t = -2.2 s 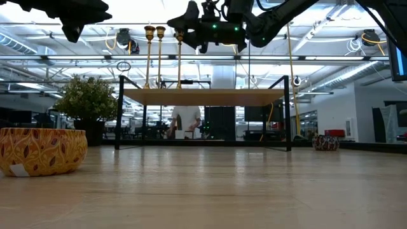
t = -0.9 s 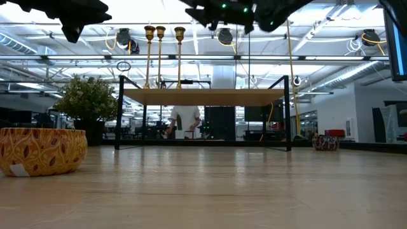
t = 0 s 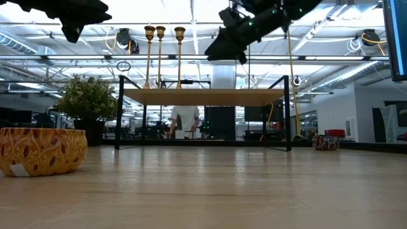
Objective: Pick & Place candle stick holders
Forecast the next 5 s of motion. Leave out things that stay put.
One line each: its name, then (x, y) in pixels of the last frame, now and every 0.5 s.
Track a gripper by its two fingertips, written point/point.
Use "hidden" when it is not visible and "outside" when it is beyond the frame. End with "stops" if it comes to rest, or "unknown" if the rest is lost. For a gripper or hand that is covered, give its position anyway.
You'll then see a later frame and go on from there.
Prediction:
robot's left gripper: (112, 17)/(110, 10) outside (134, 10)/(136, 3) (185, 20)/(189, 15) (200, 42)/(205, 40) (195, 56)/(201, 55) (195, 71)/(202, 70) (191, 81)/(197, 80) (187, 87)/(193, 86) (182, 91)/(189, 90) (179, 92)/(185, 92)
robot's right gripper: (206, 55)/(209, 59) (213, 56)/(213, 56) (248, 35)/(248, 35) (254, 31)/(254, 31) (254, 31)/(254, 31) (253, 26)/(253, 27) stops

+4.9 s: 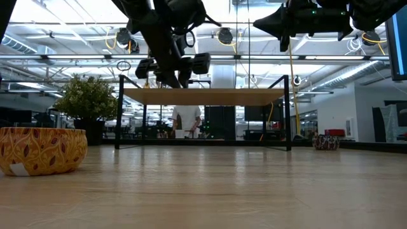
robot's left gripper: (181, 92)/(187, 91) (178, 93)/(184, 93) (190, 84)/(197, 82) (201, 68)/(208, 66) (215, 68)/(221, 65) (242, 35)/(250, 26) (206, 6)/outside (179, 8)/(192, 4) (178, 16)/(191, 13) (171, 5)/(184, 5) (178, 2)/outside

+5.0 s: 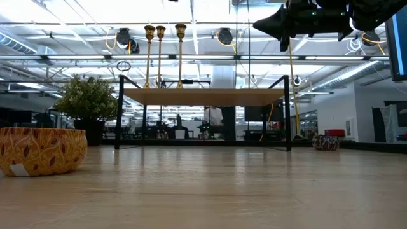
robot's left gripper: (178, 2)/outside (171, 17)/(185, 13) (176, 33)/(192, 31) (179, 42)/(196, 39) (181, 51)/(198, 48) (182, 58)/(197, 56) (187, 59)/(192, 59) (186, 61)/(187, 61) (188, 59)/(189, 59) (207, 55)/(207, 55) (207, 73)/(208, 73)

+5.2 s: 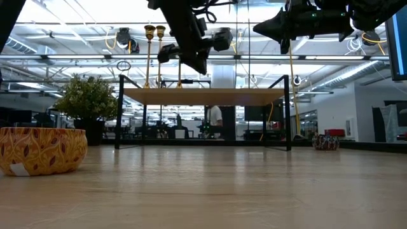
robot's left gripper: (205, 74)/(206, 74) (197, 77)/(197, 77) (191, 79)/(192, 79) (199, 76)/(199, 76) (212, 83)/(212, 83) (207, 80)/(207, 80) (202, 85)/(202, 85) (200, 86)/(200, 86) (196, 87)/(196, 87) (191, 89)/(191, 89) (190, 89)/(190, 89)

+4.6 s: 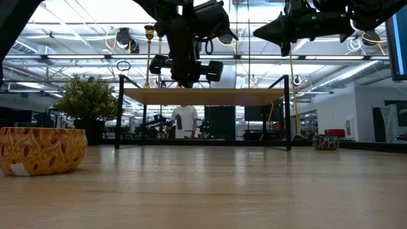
robot's left gripper: (191, 89)/(191, 89) (189, 89)/(189, 89) (187, 90)/(187, 90) (185, 91)/(185, 91) (184, 91)/(184, 91) (182, 92)/(183, 92) (185, 91)/(187, 91) (188, 92)/(193, 92) (201, 74)/(203, 74) (190, 50)/(191, 50) (128, 28)/(129, 27)

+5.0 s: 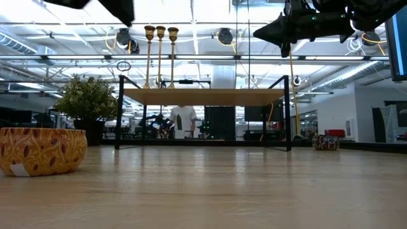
robot's left gripper: (128, 28)/(129, 27) outside (92, 1)/outside (89, 1)/outside (41, 57)/(93, 24) (13, 66)/(84, 24) (23, 67)/(91, 24) (26, 74)/(88, 38) (52, 75)/(106, 39) (50, 103)/(111, 82) (24, 135)/(90, 127)

